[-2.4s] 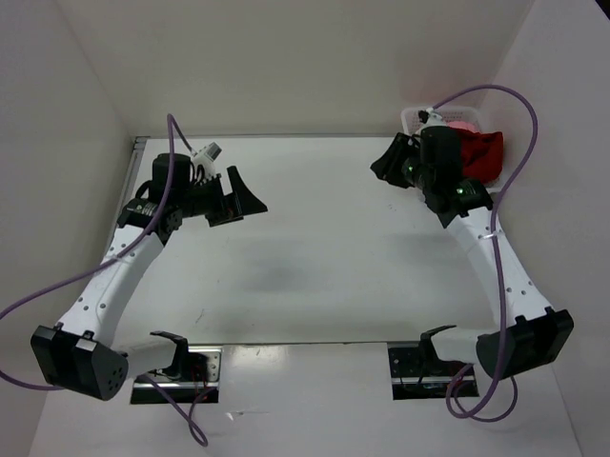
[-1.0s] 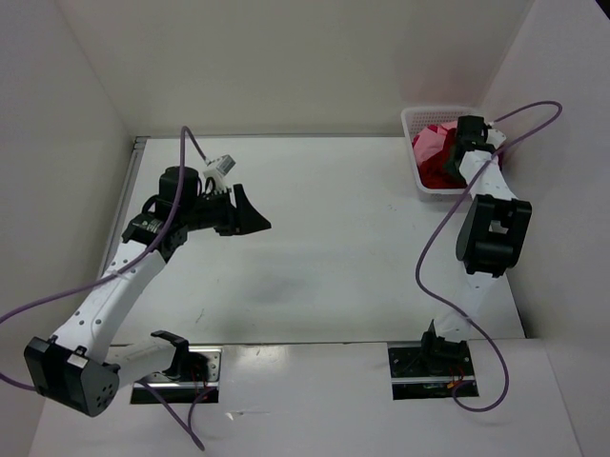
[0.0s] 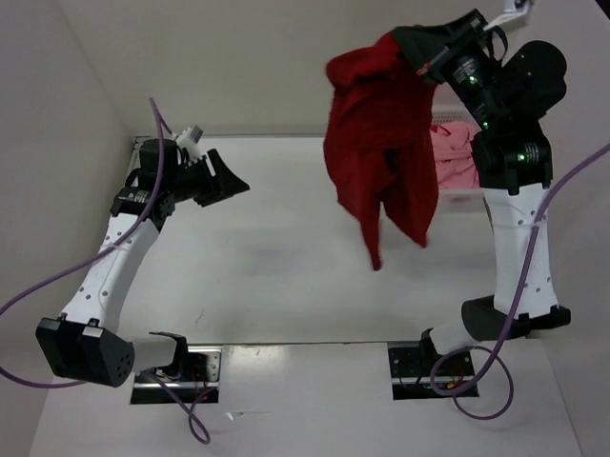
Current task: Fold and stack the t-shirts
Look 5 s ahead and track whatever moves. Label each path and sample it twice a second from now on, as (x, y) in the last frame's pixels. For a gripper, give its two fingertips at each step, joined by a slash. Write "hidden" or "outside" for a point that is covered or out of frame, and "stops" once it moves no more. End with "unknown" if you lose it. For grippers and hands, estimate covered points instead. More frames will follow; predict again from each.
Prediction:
dark red t-shirt: (381, 138) (356, 165) (331, 191) (306, 218) (304, 220) (304, 220) (304, 220) (313, 219) (321, 219) (323, 217) (295, 189)
robot's left gripper: (233, 192)/(248, 186) (206, 185)/(220, 174) (209, 227)/(223, 215) (201, 232)/(206, 227) (192, 199)/(196, 192) (192, 206)/(197, 198) (179, 226)/(187, 212) (222, 264)/(234, 252) (233, 271)/(247, 259) (244, 266)/(249, 261) (219, 164)/(219, 164)
robot's right gripper: (395, 28)/(395, 28) (345, 100)/(345, 100) (357, 161)/(369, 168) (262, 243)/(263, 243) (233, 245)/(239, 243) (237, 252)/(245, 249) (246, 248)/(246, 248) (384, 143)/(384, 143) (402, 189)/(402, 189) (406, 191)/(406, 191) (393, 181)/(393, 181)

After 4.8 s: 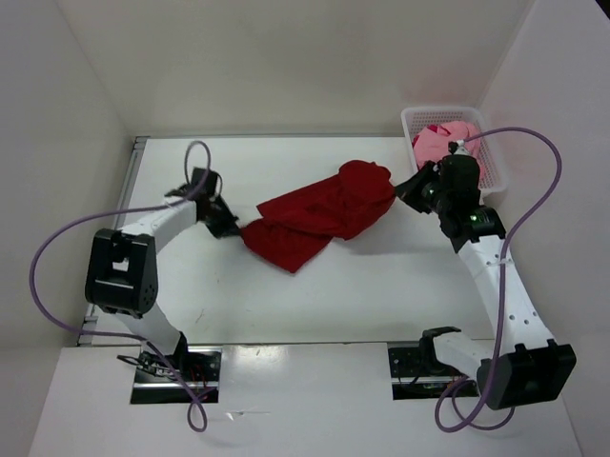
dark red t-shirt: (322, 213) (279, 193) (278, 220) (278, 220) (278, 214) (282, 194) (293, 162) (297, 174) (286, 176) (286, 176) (279, 201)
robot's left gripper: (240, 232)/(240, 232) (181, 204)/(195, 195) (188, 262)/(197, 252) (185, 285)/(189, 271) (189, 270)/(189, 270) (182, 172)/(182, 172) (107, 57)/(107, 57) (159, 118)/(159, 118) (154, 87)/(154, 87) (132, 88)/(132, 88) (164, 234)/(164, 234)
robot's right gripper: (396, 188)/(396, 188) (393, 210)/(393, 210) (390, 233)/(390, 233) (379, 233)/(379, 233) (375, 236)/(375, 236) (400, 152)/(400, 152) (494, 41)/(494, 41) (393, 52)/(393, 52) (399, 35)/(399, 35) (435, 55)/(435, 55) (398, 231)/(398, 231)

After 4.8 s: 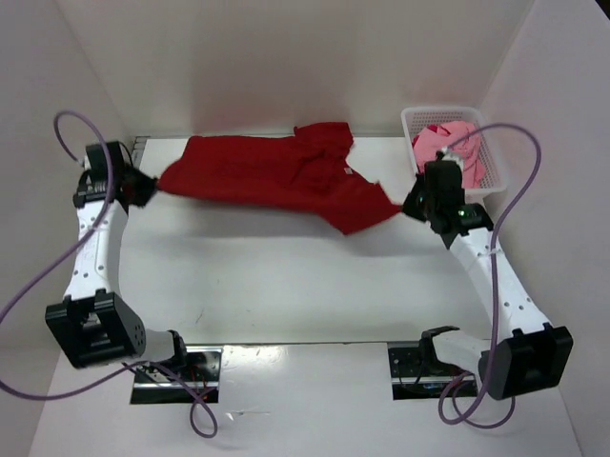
dark red t-shirt: (286, 176) (276, 211) (275, 213) (274, 210) (274, 204) (274, 202) (274, 202) (274, 202) (274, 202) (283, 207) (291, 211)
robot's left gripper: (157, 187)/(157, 187) (169, 256)/(169, 256) (168, 249)/(168, 249) (167, 247)/(167, 247) (168, 232)/(168, 232) (169, 221)/(169, 221) (156, 226)/(162, 211) (163, 268)/(167, 256) (171, 262)/(171, 262) (177, 258)/(177, 258) (176, 278)/(182, 263)
robot's right gripper: (405, 203)/(405, 203) (389, 262)/(389, 262) (373, 236)/(373, 236) (366, 198)/(366, 198) (364, 180)/(364, 180) (369, 177)/(369, 177) (362, 170)/(370, 175) (374, 234)/(381, 239) (374, 236)/(376, 238) (398, 228)/(398, 228) (402, 250)/(407, 255)

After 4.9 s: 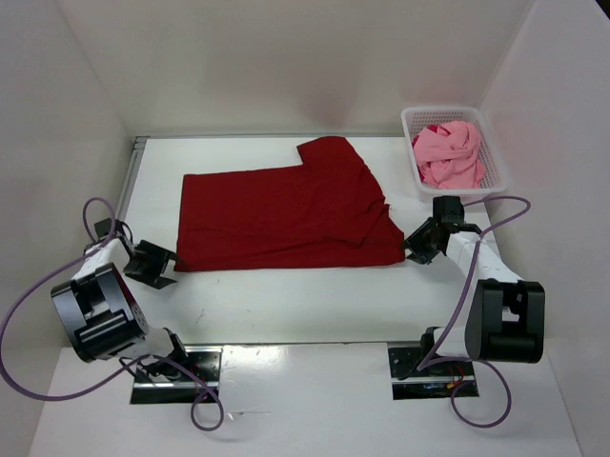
dark red t-shirt: (291, 211) (291, 211) (291, 211) (291, 211) (291, 211) (291, 211) (291, 213) (296, 232) (297, 238) stops
robot's left gripper: (175, 280)/(182, 262) (194, 248)/(194, 248) (227, 245)/(227, 245) (227, 247)/(227, 247) (228, 248)/(228, 248) (250, 250)/(250, 250) (247, 257)/(247, 257) (246, 281)/(246, 281) (232, 220)/(232, 220) (190, 205)/(195, 198) (183, 198)/(189, 192)
robot's right gripper: (402, 248)/(408, 255) (366, 232)/(367, 233) (354, 239)/(361, 243) (344, 216)/(344, 216) (320, 201)/(330, 207) (339, 213)/(340, 213) (351, 247)/(351, 247) (360, 274)/(360, 274) (349, 227)/(349, 227) (333, 205)/(333, 205) (332, 208)/(332, 208)

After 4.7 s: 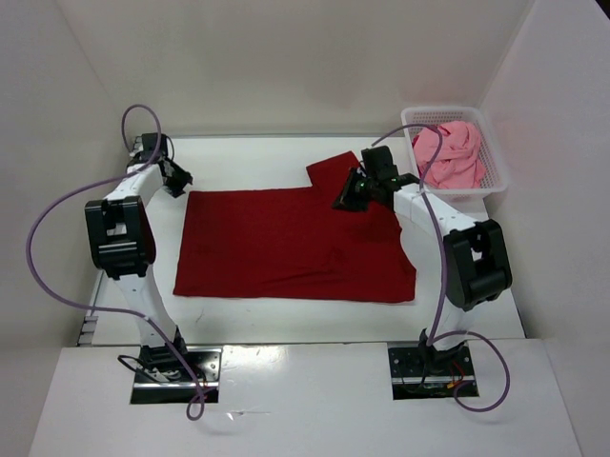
dark red t-shirt: (297, 238) (297, 238) (297, 238) (297, 238) (297, 238) (297, 238) (297, 238) (297, 240) (295, 244) (297, 256) (298, 261)
robot's left gripper: (185, 191)/(190, 184) (181, 196)/(189, 189) (187, 195)/(192, 190) (192, 191)/(192, 191) (191, 193)/(191, 193) (194, 193)/(194, 193) (194, 193)/(194, 193) (193, 192)/(193, 192) (194, 198)/(194, 198) (178, 225)/(178, 225) (177, 249)/(179, 246)
robot's right gripper: (333, 206)/(333, 206) (331, 210)/(331, 210) (329, 211)/(330, 211) (322, 184)/(326, 186) (351, 151)/(361, 155) (347, 152)/(359, 156) (346, 155)/(346, 155) (359, 157)/(359, 157) (384, 188)/(384, 188) (401, 238)/(401, 238) (400, 255)/(402, 256)

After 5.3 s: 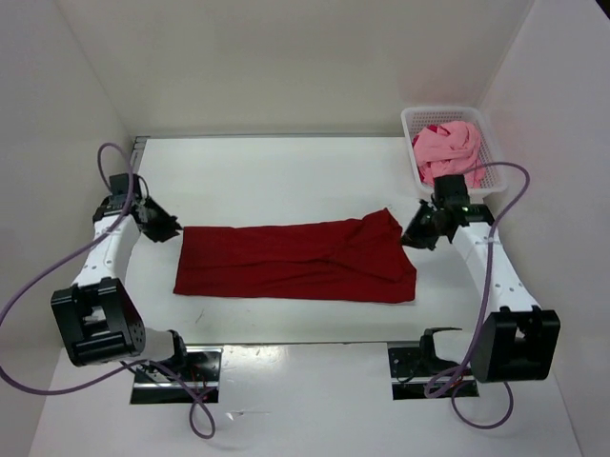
dark red t-shirt: (298, 261) (298, 261) (298, 261) (298, 261) (298, 261) (298, 261) (299, 260) (299, 258) (299, 258) (285, 238) (276, 224)
robot's left gripper: (180, 231)/(183, 228) (226, 239)/(230, 236) (229, 242)/(233, 239) (229, 242)/(233, 239) (245, 232)/(249, 229) (267, 234)/(272, 232) (247, 240)/(251, 237) (233, 234)/(238, 229) (249, 244)/(252, 242) (255, 225)/(255, 225) (245, 229)/(250, 226)
robot's right gripper: (399, 242)/(399, 242) (336, 237)/(347, 239) (344, 242)/(348, 243) (340, 270)/(340, 270) (352, 241)/(352, 241) (383, 220)/(391, 226) (392, 222)/(392, 222) (391, 218)/(399, 224) (374, 224)/(374, 224) (342, 230)/(342, 230) (306, 161)/(308, 163)

